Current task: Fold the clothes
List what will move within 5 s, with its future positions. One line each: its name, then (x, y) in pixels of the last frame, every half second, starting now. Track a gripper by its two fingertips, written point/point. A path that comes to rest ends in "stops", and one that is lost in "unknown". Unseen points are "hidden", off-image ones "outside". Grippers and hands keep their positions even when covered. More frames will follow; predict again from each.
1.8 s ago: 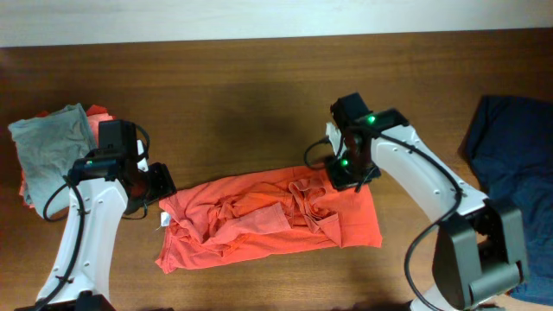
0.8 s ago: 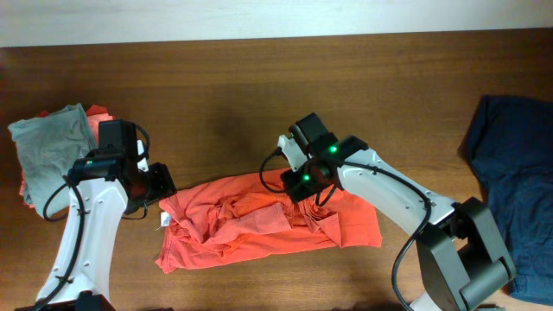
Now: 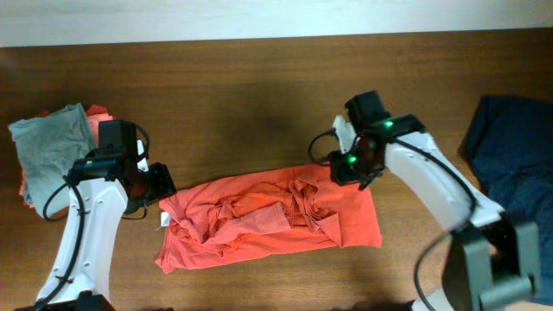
robot's left gripper: (143, 199)/(169, 188) (143, 199)/(169, 188) (143, 199)/(169, 188) (143, 199)/(169, 188) (143, 199)/(169, 188) (143, 199)/(169, 188) (143, 199)/(169, 188) (142, 204)/(171, 192) (145, 221)/(180, 206) (161, 238)/(195, 225) (186, 231)/(187, 231)
robot's right gripper: (332, 178)/(339, 177) (287, 192)/(292, 190) (322, 183)/(333, 180) (341, 205)/(352, 203) (332, 221)/(345, 219) (328, 224)/(338, 223) (309, 239)/(312, 238) (298, 249)/(308, 242) (340, 186)/(359, 180) (358, 181)/(378, 178) (358, 182)/(379, 179)

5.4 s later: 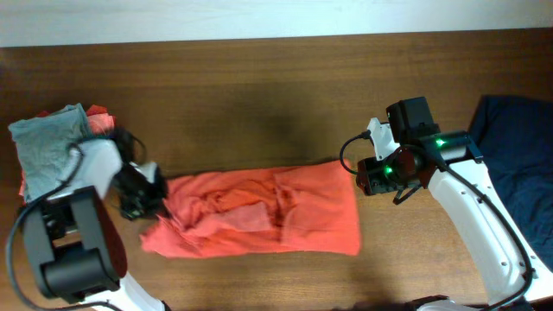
red-orange T-shirt: (257, 211) (222, 198) (227, 199) (245, 204) (250, 205) stops
robot's left gripper: (167, 219)/(168, 219) (124, 181)/(125, 181) (176, 166)/(177, 166) (227, 174)/(228, 174) (249, 186)/(250, 186) (245, 184)/(247, 184) (260, 175)/(262, 175) (267, 179)/(286, 183) (220, 143)/(237, 144) (212, 160)/(225, 160) (210, 176)/(222, 176)
robot's right gripper: (358, 182)/(379, 178) (352, 187)/(371, 184) (350, 190)/(368, 187) (350, 191)/(369, 188) (350, 191)/(369, 189) (350, 192)/(369, 189) (350, 192)/(369, 189) (350, 192)/(369, 189) (329, 196)/(344, 191) (269, 206)/(279, 197) (251, 206)/(265, 196)

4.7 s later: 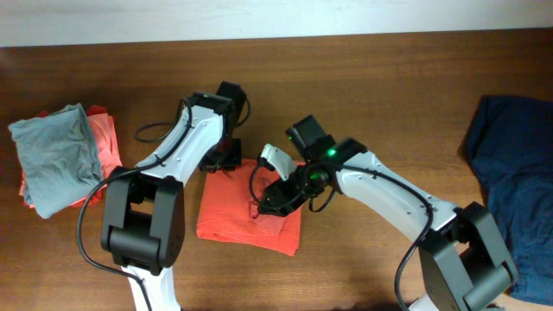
robot's left gripper: (211, 168)/(223, 168) (210, 176)/(222, 176) (210, 176)/(222, 176) (209, 178)/(221, 178) (208, 180)/(221, 180) (208, 180)/(221, 180) (208, 180)/(221, 180) (206, 186)/(219, 186) (215, 129)/(235, 131) (223, 148)/(242, 152) (221, 174)/(236, 178)
robot's right gripper: (260, 210)/(271, 201) (251, 207)/(265, 198) (285, 238)/(301, 230) (305, 229)/(324, 222) (287, 199)/(307, 192) (278, 213)/(295, 204) (299, 221)/(318, 212) (313, 218)/(332, 212) (303, 210)/(325, 204) (282, 240)/(303, 231) (282, 255)/(302, 249)

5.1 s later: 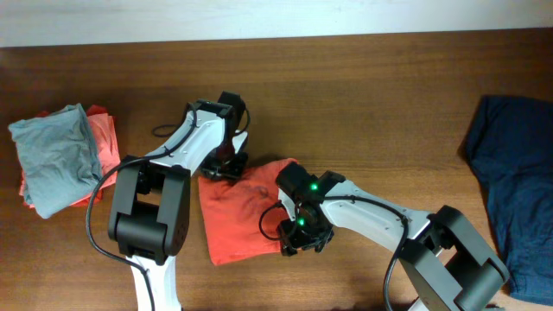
red-orange T-shirt: (252, 211) (259, 216) (263, 216) (262, 216) (262, 216) (270, 221) (282, 229) (282, 229) (281, 229) (276, 228) (270, 223)
robot's left gripper: (220, 180)/(232, 183) (224, 204)/(230, 205) (233, 205)/(237, 205) (232, 203)/(236, 204) (231, 203)/(235, 203) (231, 203)/(235, 203) (230, 203)/(234, 203) (235, 196)/(239, 196) (252, 183)/(258, 185) (250, 206)/(255, 208) (246, 217)/(246, 217)
robot's right gripper: (283, 253)/(303, 246) (306, 207)/(326, 202) (294, 208)/(312, 203) (320, 237)/(325, 236) (304, 206)/(325, 201) (310, 204)/(310, 204) (342, 235)/(343, 235) (336, 241)/(342, 240) (336, 253)/(342, 253) (325, 246)/(331, 246) (312, 208)/(318, 207)

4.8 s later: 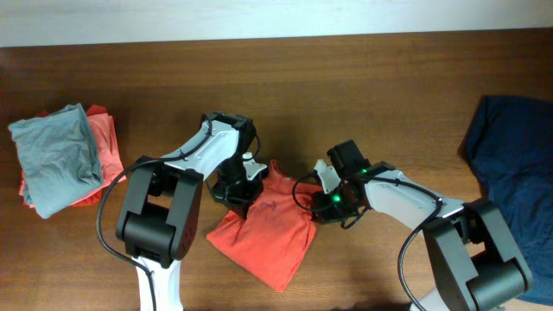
red-orange T-shirt: (269, 226) (272, 215) (272, 211) (271, 209) (275, 209) (268, 204) (190, 169) (112, 134) (82, 131) (71, 138) (65, 143)
robot's left gripper: (246, 217)/(246, 217) (247, 209)/(247, 209) (228, 176)/(253, 179) (235, 173)/(259, 180) (259, 177)/(271, 182) (248, 175)/(248, 175) (147, 119)/(149, 120) (89, 106)/(91, 106) (45, 118)/(47, 117) (12, 138)/(14, 137) outside/(32, 138)
robot's right gripper: (311, 218)/(317, 217) (317, 198)/(329, 195) (321, 198)/(335, 195) (322, 199)/(336, 195) (322, 202)/(338, 198) (342, 212)/(361, 208) (373, 184)/(394, 181) stops

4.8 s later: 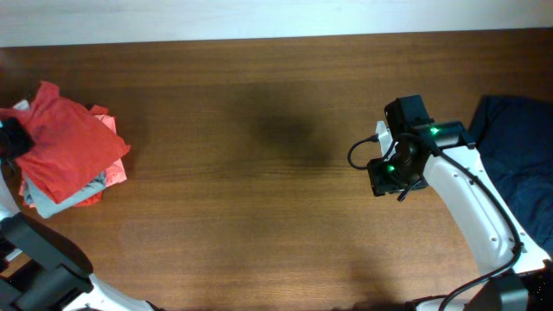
robot's left gripper: (10, 151)/(25, 143) outside/(30, 136) (13, 118)/(13, 118) (11, 150)/(12, 150) (5, 166)/(20, 151) (2, 106)/(30, 89) (139, 81)/(183, 79) (148, 115)/(193, 114) (147, 158)/(198, 166) (151, 183)/(200, 191) (151, 183)/(200, 191)
robot's right gripper: (374, 186)/(396, 183) (374, 186)/(396, 183) (373, 186)/(396, 183) (372, 187)/(395, 183) (371, 188)/(396, 184) (350, 161)/(387, 155) (346, 126)/(386, 118) (360, 148)/(402, 141) (384, 197)/(431, 189) (384, 214)/(431, 206) (387, 216)/(435, 208)

